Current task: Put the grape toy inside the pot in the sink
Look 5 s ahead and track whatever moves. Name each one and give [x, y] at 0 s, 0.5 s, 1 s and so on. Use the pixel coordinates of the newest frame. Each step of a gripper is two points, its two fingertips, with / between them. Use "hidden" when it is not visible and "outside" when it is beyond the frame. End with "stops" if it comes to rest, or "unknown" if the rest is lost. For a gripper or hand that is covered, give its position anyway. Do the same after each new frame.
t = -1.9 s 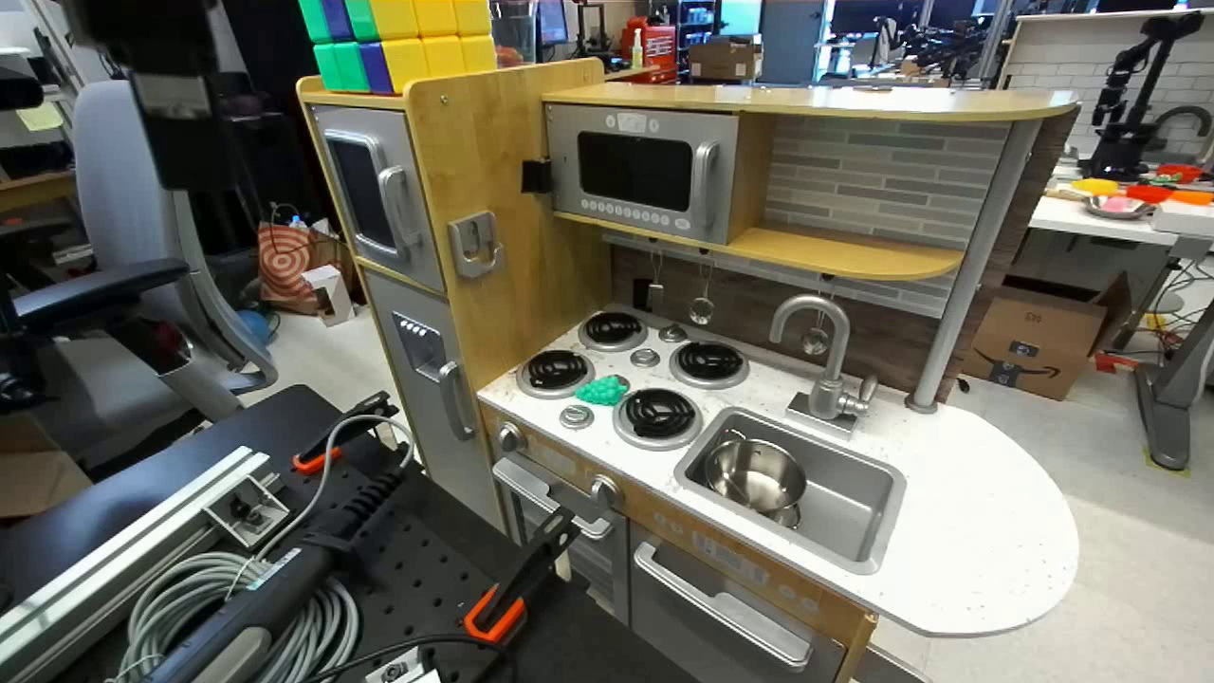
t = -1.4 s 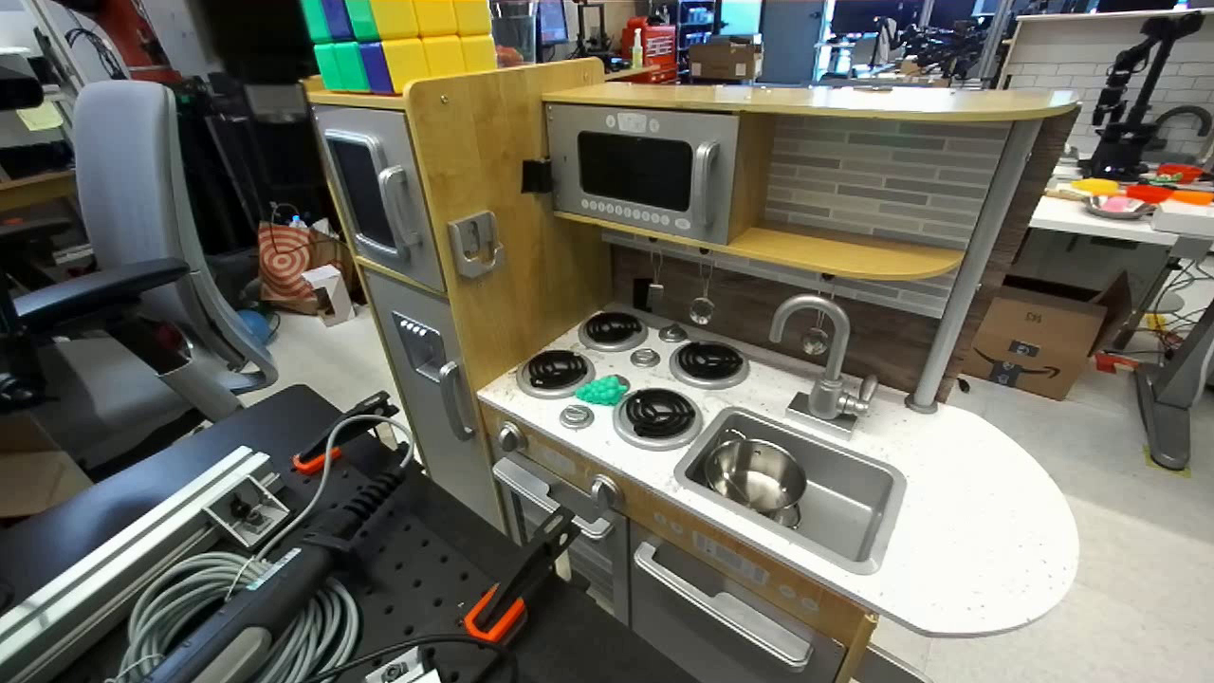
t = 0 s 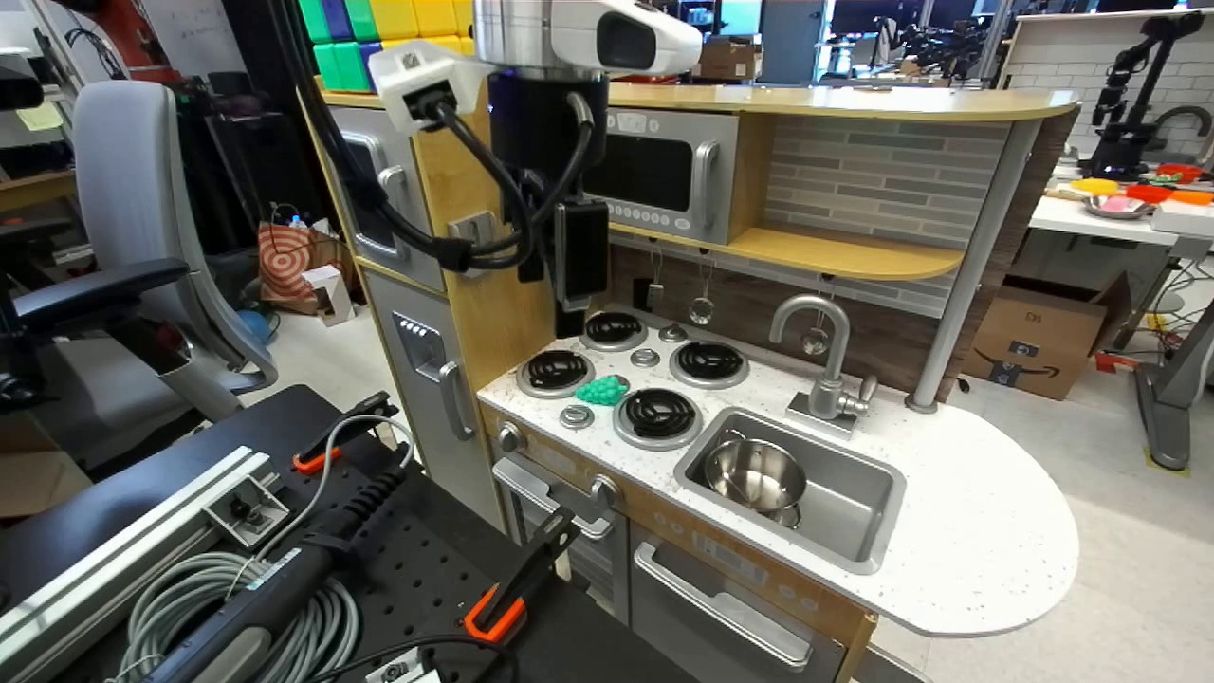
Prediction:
gripper: [568, 333]/[532, 282] [592, 335]/[517, 295] [587, 340]/[486, 312] [601, 340]/[487, 329] [604, 338]/[491, 328] [642, 284]/[548, 304] [629, 255]/[555, 285] [625, 272]/[553, 295] [608, 281]/[543, 311] [611, 282]/[558, 316] [616, 278]/[567, 312]

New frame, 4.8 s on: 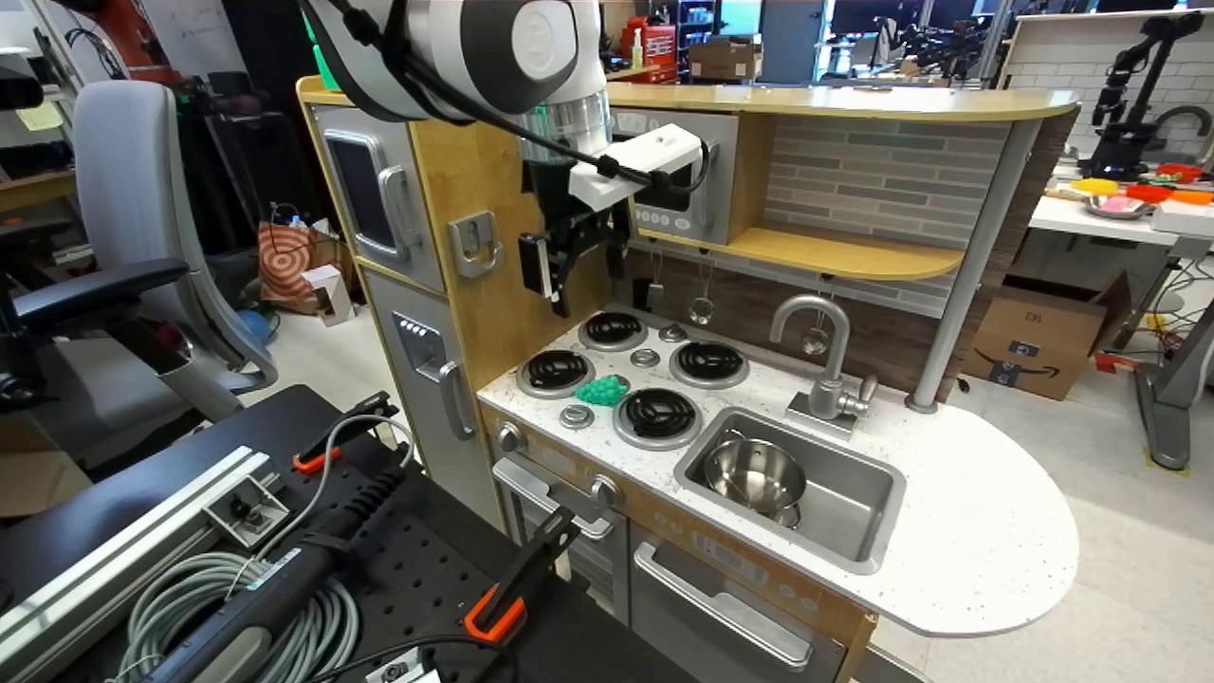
green toy grapes: [601, 391] [601, 391] [601, 391] [601, 391] [602, 391] [603, 391] [613, 379] [675, 355] [699, 411] [721, 438] [753, 446]
gripper: [616, 278]/[565, 313] [616, 279]/[566, 313] [609, 296]/[568, 332] [613, 324]/[585, 359] [619, 347]/[594, 381] [615, 363]/[593, 398] [616, 372]/[605, 390] [666, 348]/[658, 362] [704, 404]/[691, 418] [722, 425]/[706, 437] [753, 423]/[734, 434]

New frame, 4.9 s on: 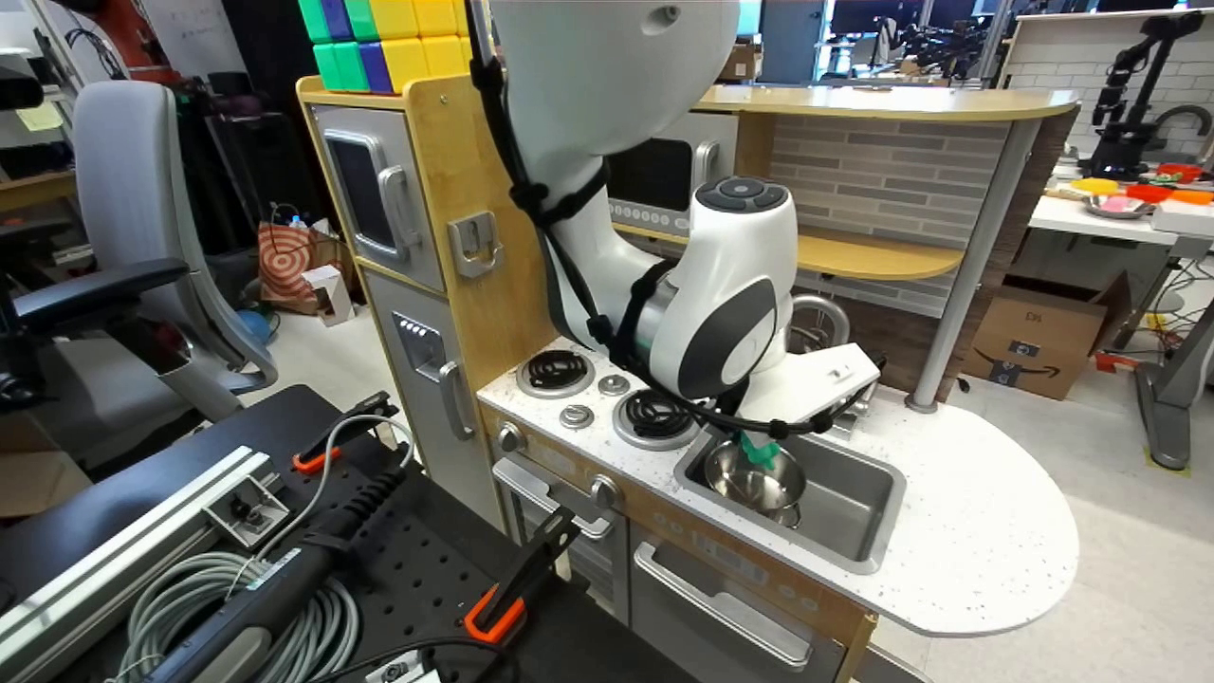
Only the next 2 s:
green toy grapes: [753, 446] [754, 446] [755, 455] [755, 479] [755, 493]
gripper: [754, 427]/[735, 439] [750, 418]/[730, 427] [760, 439]/[739, 446] [746, 447]/[707, 459] [694, 392]/[644, 417]

